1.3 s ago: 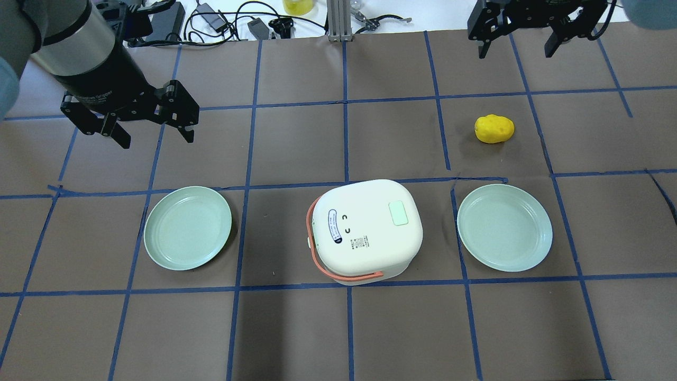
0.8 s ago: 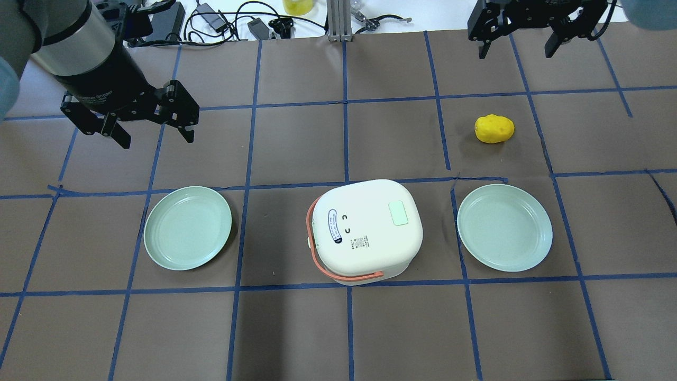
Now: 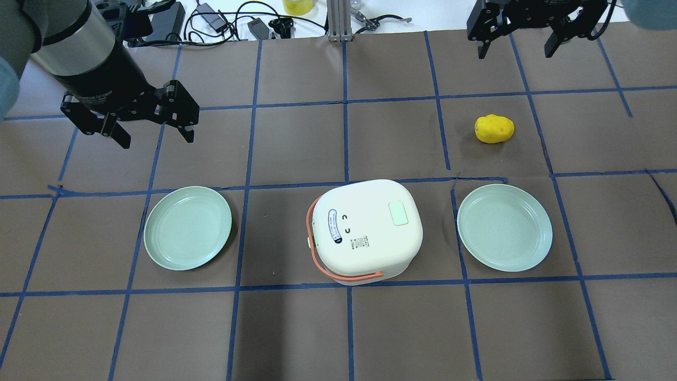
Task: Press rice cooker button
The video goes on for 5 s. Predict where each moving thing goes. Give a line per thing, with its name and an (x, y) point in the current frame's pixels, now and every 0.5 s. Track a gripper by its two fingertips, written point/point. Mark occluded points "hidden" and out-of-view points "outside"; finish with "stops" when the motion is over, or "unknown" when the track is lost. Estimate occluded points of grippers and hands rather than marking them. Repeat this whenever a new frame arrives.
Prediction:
white rice cooker lid: (367, 228) (367, 228) (367, 228) (367, 228) (367, 228) (367, 227) (367, 225) (367, 224) (358, 217) (326, 213) (318, 213)
robot's right gripper: (484, 53)/(545, 52) (482, 55)/(544, 54) (452, 100)/(509, 97) (422, 163)/(456, 159) (416, 201)/(417, 201) (401, 208)/(401, 208) (400, 212)/(400, 212) (400, 207)/(405, 206) (398, 165)/(441, 157) (434, 106)/(489, 102) (472, 73)/(532, 71)

